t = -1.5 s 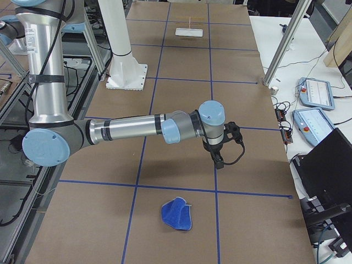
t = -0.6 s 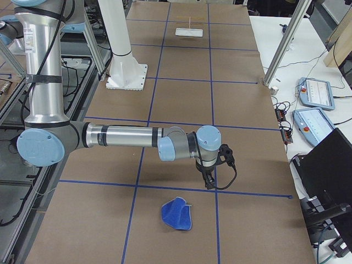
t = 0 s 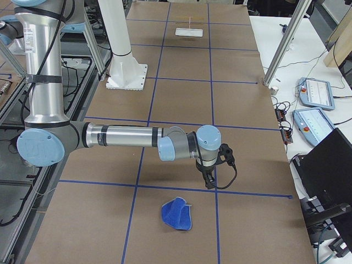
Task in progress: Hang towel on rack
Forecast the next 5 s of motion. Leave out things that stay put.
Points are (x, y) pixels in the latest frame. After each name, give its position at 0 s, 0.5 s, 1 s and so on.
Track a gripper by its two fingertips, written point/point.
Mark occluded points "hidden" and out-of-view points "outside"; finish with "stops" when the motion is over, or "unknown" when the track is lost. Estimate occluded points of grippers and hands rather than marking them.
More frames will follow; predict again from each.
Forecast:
blue towel: (177, 214) (177, 214) (177, 214) (177, 214) (177, 214) (181, 210) (185, 206) (195, 180) (208, 138) (221, 97) (214, 76)
robot's left gripper: outside/(196, 3) outside/(196, 3) outside/(196, 3) outside/(196, 3) outside/(196, 3) outside/(196, 3) outside/(197, 3) outside/(202, 1) (211, 2)/(214, 2) (212, 12)/(216, 11) (215, 19)/(221, 16)
robot's right gripper: (201, 167)/(208, 185) (198, 171)/(205, 189) (196, 178)/(203, 196) (184, 185)/(195, 199) (174, 202)/(184, 213) (172, 208)/(180, 217) (180, 208)/(181, 209) (205, 176)/(206, 177) (221, 129)/(221, 130) (220, 90)/(221, 90) (211, 65)/(211, 65)

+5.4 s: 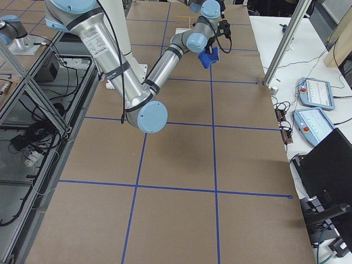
blue towel: (208, 57) (206, 46) (205, 38) hidden hidden hidden hidden hidden hidden hidden hidden
robot's left gripper: (214, 25)/(221, 19) (212, 28)/(218, 18) (206, 34)/(213, 23) (201, 37)/(207, 26) (197, 37)/(204, 25) (195, 37)/(202, 25) (195, 36)/(201, 24) (197, 34)/(201, 25) (197, 33)/(201, 26) (199, 30)/(199, 29) (202, 28)/(202, 27)
robot's right gripper: (206, 47)/(206, 48) (203, 37)/(203, 38) (200, 30)/(200, 30) (198, 27)/(198, 27) stops

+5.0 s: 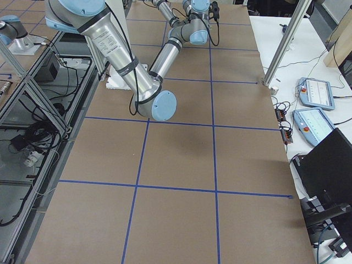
blue towel: hidden hidden hidden (208, 12) (197, 17) (192, 20) (191, 23) (190, 21) stops
robot's left gripper: (202, 27)/(202, 27) (211, 20)/(211, 20) (213, 7)/(213, 7) (207, 4)/(207, 4) (197, 8)/(197, 7) (195, 10)/(195, 9) (193, 13)/(193, 13) (191, 14)/(191, 14) (191, 8)/(191, 8) stops
robot's right gripper: (197, 25)/(197, 26) (199, 25)/(201, 35) (204, 30)/(206, 46) (209, 43)/(210, 59) (210, 53)/(211, 69) (212, 60)/(211, 75) (212, 71)/(210, 86) (215, 77)/(212, 92) stops

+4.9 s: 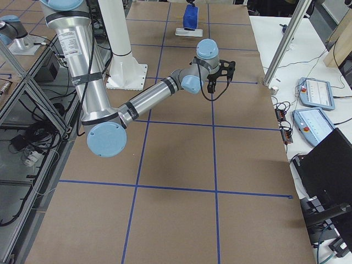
robot's left gripper: (191, 9)/(191, 9) (188, 9)/(193, 7) (193, 4)/(196, 4) outside/(199, 4) outside/(198, 1) outside stops
robot's right gripper: (217, 75)/(213, 91) (219, 77)/(215, 93) (221, 91)/(219, 107) (214, 122)/(216, 138) (197, 159)/(202, 176) (192, 166)/(198, 183) (192, 159)/(198, 177) (191, 153)/(196, 170) (191, 157)/(199, 174) (195, 156)/(205, 173) (195, 154)/(205, 171)

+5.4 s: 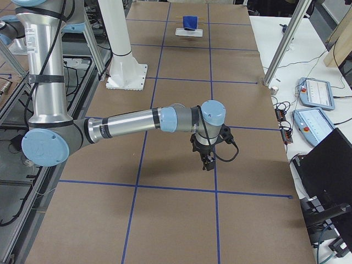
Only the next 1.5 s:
robot's right gripper: (195, 151)/(205, 168) (196, 151)/(205, 167) (198, 148)/(208, 164) (201, 145)/(210, 161)

